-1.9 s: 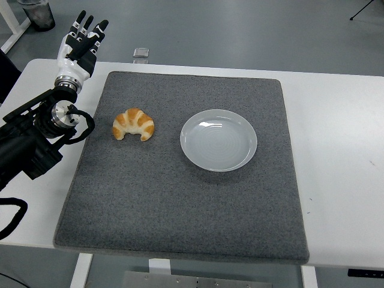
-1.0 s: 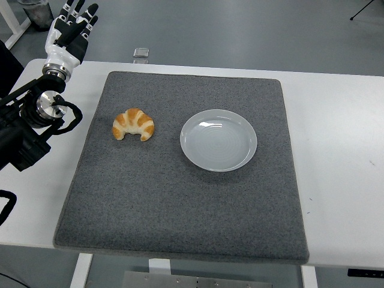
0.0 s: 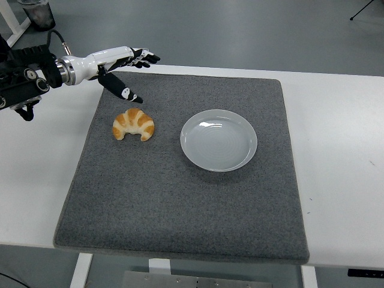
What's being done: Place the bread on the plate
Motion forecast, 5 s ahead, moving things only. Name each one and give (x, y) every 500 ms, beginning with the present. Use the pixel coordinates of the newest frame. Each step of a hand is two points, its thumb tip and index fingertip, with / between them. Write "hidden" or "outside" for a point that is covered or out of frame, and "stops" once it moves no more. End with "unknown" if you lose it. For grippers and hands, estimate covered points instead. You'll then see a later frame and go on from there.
croissant bread: (133, 124) (133, 124) (133, 124) (133, 124) (133, 124) (131, 122) (133, 93) (134, 26) (179, 14) (228, 62) (232, 106)
five-fingered robot hand: (142, 101)/(159, 59) (133, 118)/(157, 80) (127, 131)/(156, 96) (131, 138)/(159, 104) (135, 140)/(159, 113) (137, 134)/(152, 119) (139, 104)/(154, 91) (141, 38)/(157, 22) (186, 28)/(206, 11) (234, 74)/(255, 61) (236, 117)/(256, 107)

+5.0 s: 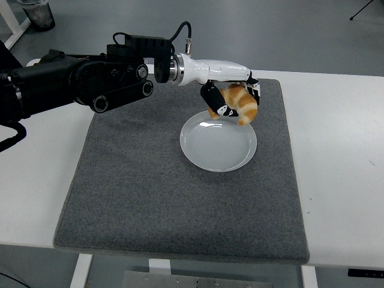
croissant bread: (234, 104) (218, 128) (214, 138) (214, 142) (216, 140) (221, 137) stops
five-fingered robot hand: (238, 115)/(258, 104) (222, 138)/(241, 130) (218, 147)/(236, 140) (217, 151)/(235, 143) (219, 149)/(237, 141) (218, 149)/(246, 130) (224, 134)/(259, 100) (224, 68)/(239, 23) (172, 6)/(157, 0) (119, 3)/(94, 1) (123, 14)/(98, 8)

